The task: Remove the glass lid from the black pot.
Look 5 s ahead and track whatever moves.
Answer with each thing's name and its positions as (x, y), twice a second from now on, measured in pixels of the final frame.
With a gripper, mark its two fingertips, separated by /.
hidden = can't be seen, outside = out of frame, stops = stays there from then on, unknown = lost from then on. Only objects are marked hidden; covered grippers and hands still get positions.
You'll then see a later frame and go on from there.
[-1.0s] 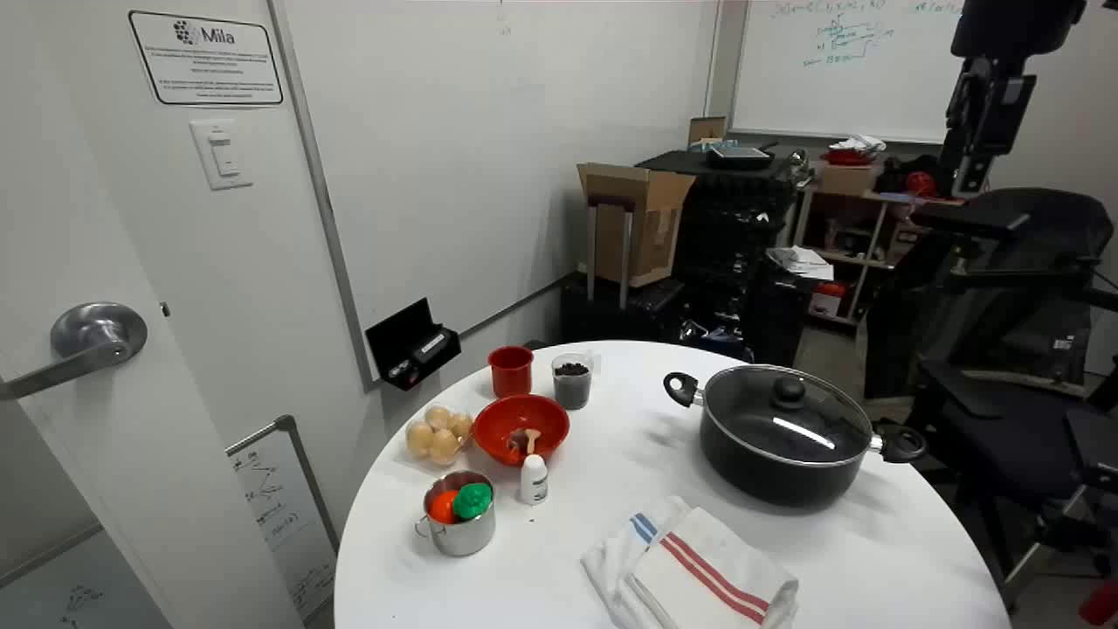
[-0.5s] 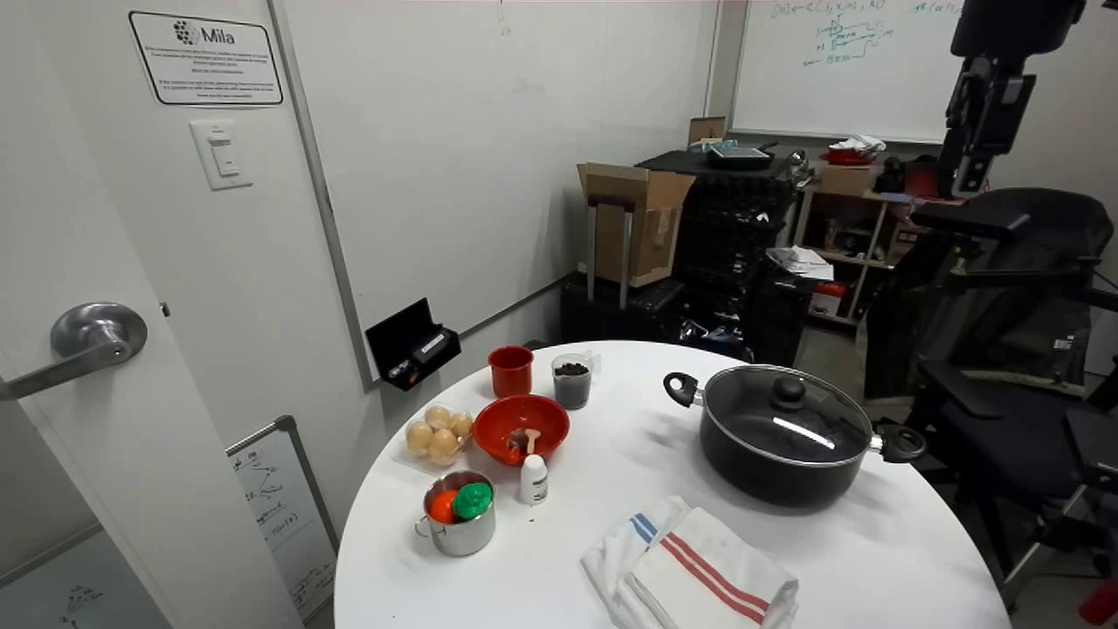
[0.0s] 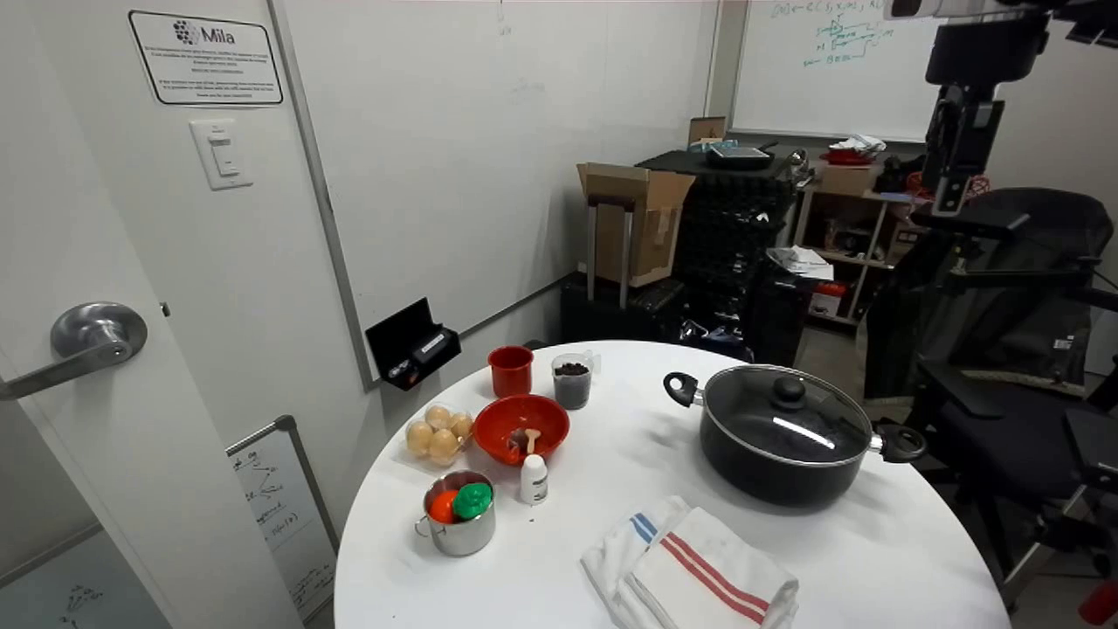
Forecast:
glass lid with black knob: (788, 414) (788, 414) (788, 414) (788, 414) (788, 414) (788, 414) (788, 414) (788, 414) (789, 411) (796, 394) (777, 381)
gripper: (929, 186)/(940, 212) (870, 242)/(868, 262) (829, 290)/(815, 310) (806, 332)/(787, 352) (797, 367)/(771, 386) (803, 376)/(773, 393) (811, 383)/(779, 399) (808, 391)/(787, 401) (806, 392)/(788, 400) (816, 372)/(798, 380) (804, 350)/(790, 361)

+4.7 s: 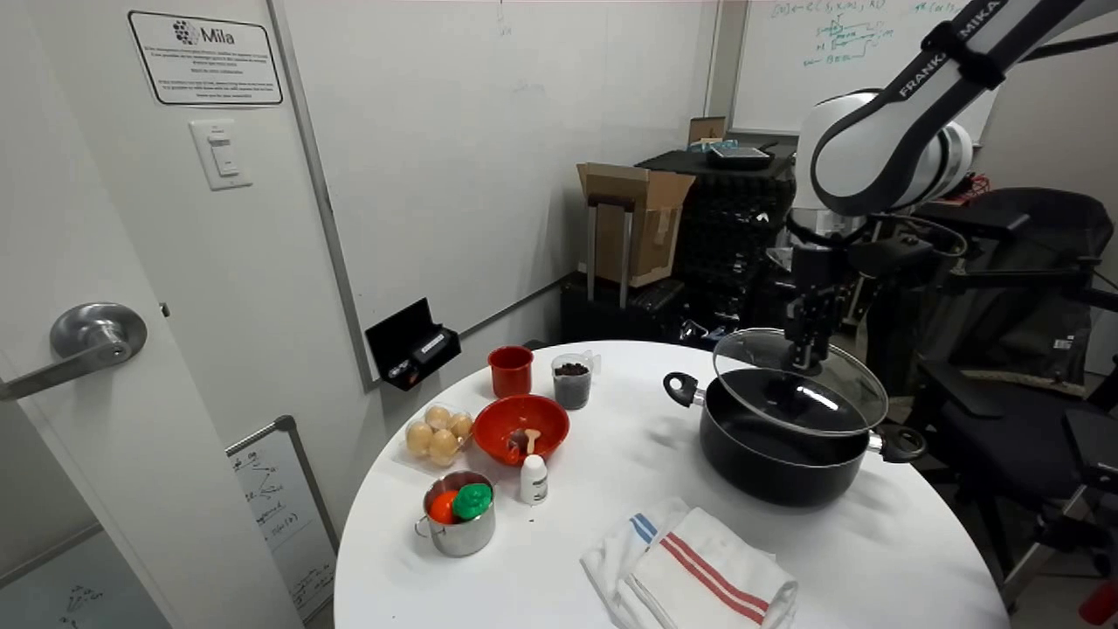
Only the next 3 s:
glass lid with black knob: (800, 381) (758, 381) (695, 418) (681, 475) (669, 526) (667, 539) (666, 543)
gripper: (819, 359)/(802, 367) (776, 351)/(765, 365) (708, 380)/(706, 400) (669, 441)/(678, 464) (669, 481)/(686, 505) (661, 492)/(681, 517) (642, 469)/(676, 510)

